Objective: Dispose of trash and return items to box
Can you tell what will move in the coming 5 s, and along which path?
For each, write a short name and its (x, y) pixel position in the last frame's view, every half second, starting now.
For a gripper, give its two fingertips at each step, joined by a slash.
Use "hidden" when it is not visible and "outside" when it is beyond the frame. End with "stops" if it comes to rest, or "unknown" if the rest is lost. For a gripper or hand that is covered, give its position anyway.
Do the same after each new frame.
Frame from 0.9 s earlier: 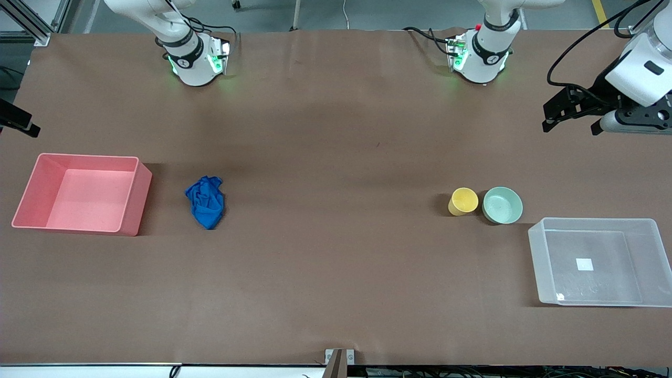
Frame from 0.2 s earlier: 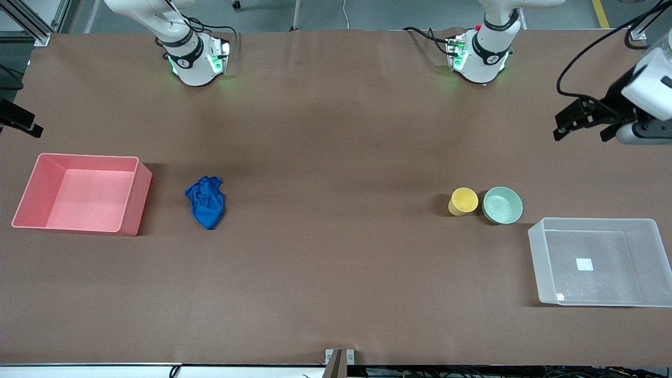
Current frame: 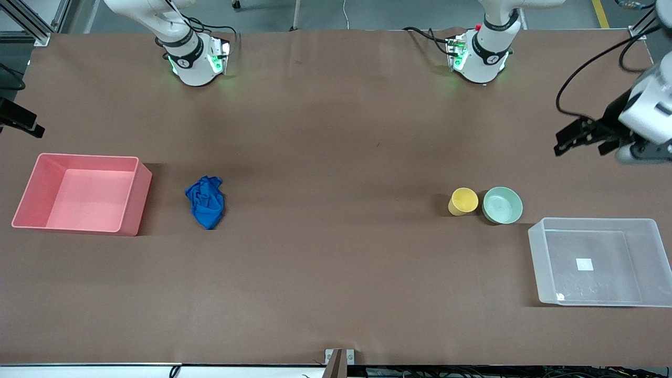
crumpled blue cloth: (206, 202) (206, 202) (206, 202) (206, 202) (203, 201) (198, 200) (193, 199) (159, 196) (98, 190) (74, 191) (85, 198)
mint green bowl: (503, 205) (503, 205) (503, 205) (503, 205) (520, 213) (549, 226) (578, 240) (591, 248) stops
robot's left gripper: (556, 154)/(596, 153) (531, 187)/(563, 187) (513, 201)/(541, 200) (507, 201)/(530, 199) (513, 201)/(518, 200) (536, 201)/(537, 201) (603, 227)/(605, 227) (618, 248)/(619, 248) (606, 252)/(617, 251) (597, 249)/(630, 248) (531, 216)/(559, 221)
robot's right gripper: outside/(41, 134) (74, 188)/(111, 192) (147, 213)/(177, 216) (176, 210)/(204, 210) (185, 208)/(211, 207) (202, 208)/(207, 208) (201, 204)/(203, 204) (128, 195)/(131, 195) (53, 185)/(56, 184) (72, 197)/(76, 196) (59, 206)/(85, 202)

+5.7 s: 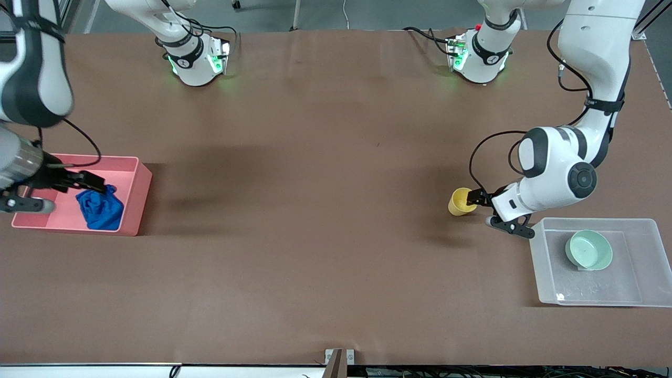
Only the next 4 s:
yellow cup: (463, 202) (463, 202) (471, 208) (553, 229) (591, 242) (596, 249) stops
robot's left gripper: (468, 203)/(493, 212) (462, 208)/(472, 211) (479, 212)/(480, 212) (574, 235)/(575, 235) (610, 248)/(611, 248) (606, 254)/(619, 254) (619, 246)/(657, 248) (603, 187)/(646, 189) (603, 142)/(651, 147)
robot's right gripper: (68, 190)/(103, 191) (1, 147)/(46, 151) outside/(40, 143) outside/(45, 143) stops

